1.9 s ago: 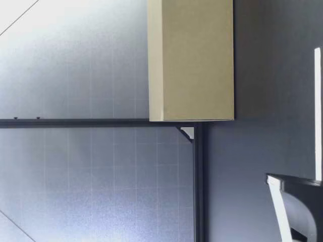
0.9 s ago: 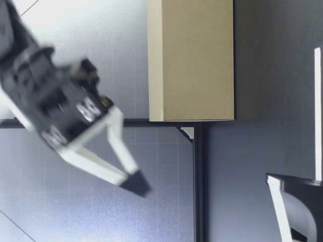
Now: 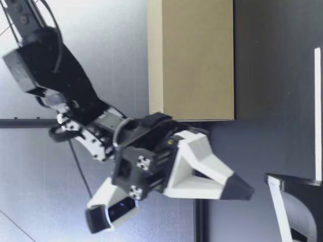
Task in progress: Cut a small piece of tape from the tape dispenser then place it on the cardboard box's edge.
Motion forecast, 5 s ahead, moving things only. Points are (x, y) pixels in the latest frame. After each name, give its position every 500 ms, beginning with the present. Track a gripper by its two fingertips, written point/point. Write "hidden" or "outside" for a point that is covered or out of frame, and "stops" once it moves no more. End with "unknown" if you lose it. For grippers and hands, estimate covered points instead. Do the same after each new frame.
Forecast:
small piece of translucent white tape: (280, 208) (280, 208) (280, 208) (279, 208) (276, 207) (266, 193) (260, 167) (273, 149) (294, 140) (219, 133) (133, 121)
robot's left gripper: outside outside outside outside outside outside outside outside outside outside (95, 228)/(93, 232)
robot's right gripper: (235, 189)/(235, 189) (236, 214)/(247, 202) (247, 211)/(261, 196) (253, 211)/(267, 196) (260, 207)/(261, 206) (244, 204)/(245, 202) (237, 168)/(238, 167) (248, 152)/(249, 151) (281, 141)/(281, 140) (188, 138)/(188, 138) (112, 120)/(112, 120)

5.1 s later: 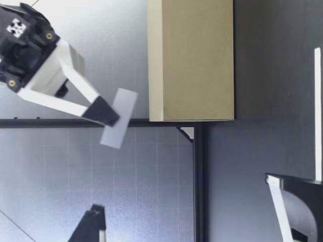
small piece of translucent white tape: (119, 118) (100, 124) (111, 143) (106, 150) (107, 149) (107, 150) (115, 132) (137, 117) (153, 115) (160, 115) (161, 115)
robot's left gripper: (97, 219)/(91, 229) (103, 182)/(92, 188) (98, 175)/(88, 179) (99, 175)/(94, 177) (97, 175)/(97, 175) (98, 175)/(98, 175) (106, 148)/(106, 148) (141, 128)/(141, 128) (150, 131)/(150, 131) (157, 132)/(157, 132) (158, 133)/(158, 133)
robot's right gripper: (101, 118)/(102, 118) (83, 123)/(84, 123) (93, 145)/(94, 145) (88, 149)/(88, 149) (88, 148)/(89, 148) (95, 149)/(102, 148) (71, 96)/(76, 91) (95, 89)/(95, 88) (128, 100)/(127, 99) (146, 111)/(145, 110) (155, 116)/(155, 116)

